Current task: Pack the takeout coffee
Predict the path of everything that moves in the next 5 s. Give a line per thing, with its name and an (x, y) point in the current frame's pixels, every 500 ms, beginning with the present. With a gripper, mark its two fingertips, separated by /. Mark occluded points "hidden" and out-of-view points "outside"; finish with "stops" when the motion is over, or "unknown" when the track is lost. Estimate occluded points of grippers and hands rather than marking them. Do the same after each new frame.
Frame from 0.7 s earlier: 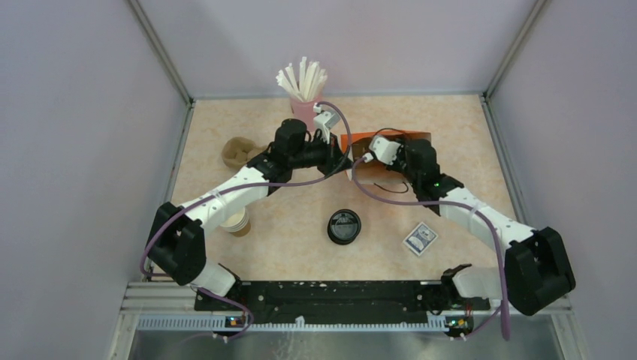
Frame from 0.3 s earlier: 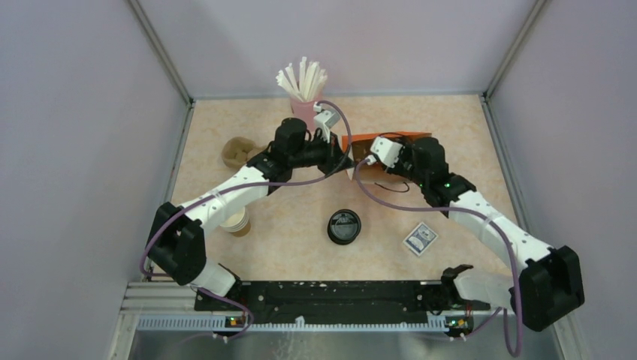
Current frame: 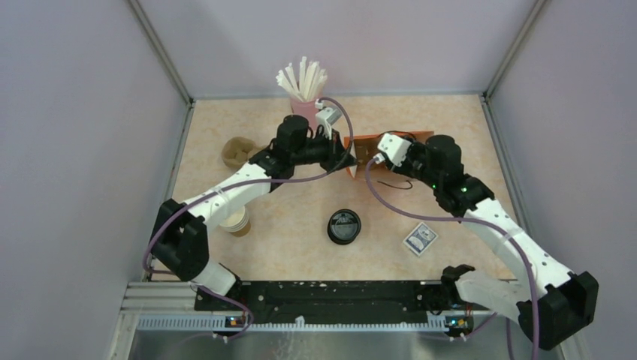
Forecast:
robot's left gripper: (357, 161)/(357, 161) (361, 154)/(361, 154) (364, 149)/(364, 149) (360, 146)/(360, 146) (362, 141)/(362, 141) (358, 136)/(360, 136) (350, 130)/(355, 129) (343, 126)/(349, 125) (334, 121)/(343, 119) (325, 115)/(337, 113) (292, 101)/(319, 98)
robot's right gripper: (399, 156)/(405, 146) (399, 163)/(407, 151) (394, 158)/(405, 146) (392, 153)/(404, 142) (388, 142)/(402, 133) (387, 133)/(401, 125) (385, 124)/(399, 116) (385, 109)/(400, 101) (385, 99)/(399, 89) (389, 77)/(405, 66) (394, 68)/(430, 58)

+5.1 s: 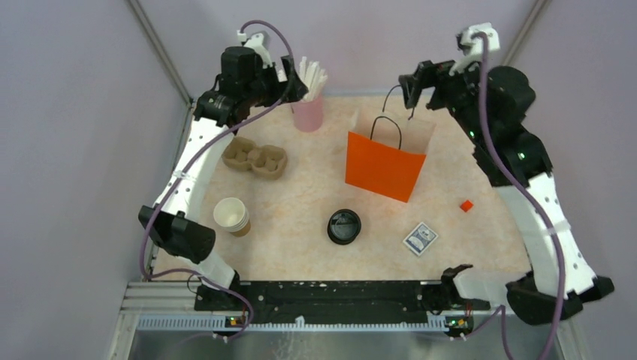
white wrapped straw: (298, 88) (298, 88) (298, 88) (298, 88) (298, 88) (299, 87) (303, 77) (306, 61) (341, 83) (370, 113) hidden
robot's left gripper: (278, 93)/(305, 88) (286, 98)/(298, 96) (297, 89)/(309, 88) (295, 90)/(307, 89) (296, 92)/(306, 91) (303, 90)/(303, 90) (292, 71)/(292, 71) (269, 50)/(269, 50) (310, 69)/(310, 69) (343, 93)/(343, 93) (363, 113)/(370, 110)
robot's right gripper: (402, 75)/(438, 68) (441, 107)/(476, 103) (432, 115)/(466, 110) (433, 113)/(468, 110) (432, 113)/(467, 110) (434, 113)/(469, 110) (430, 112)/(465, 109) (426, 101)/(459, 99) (428, 97)/(461, 96) (441, 98)/(475, 98) (432, 114)/(467, 114)

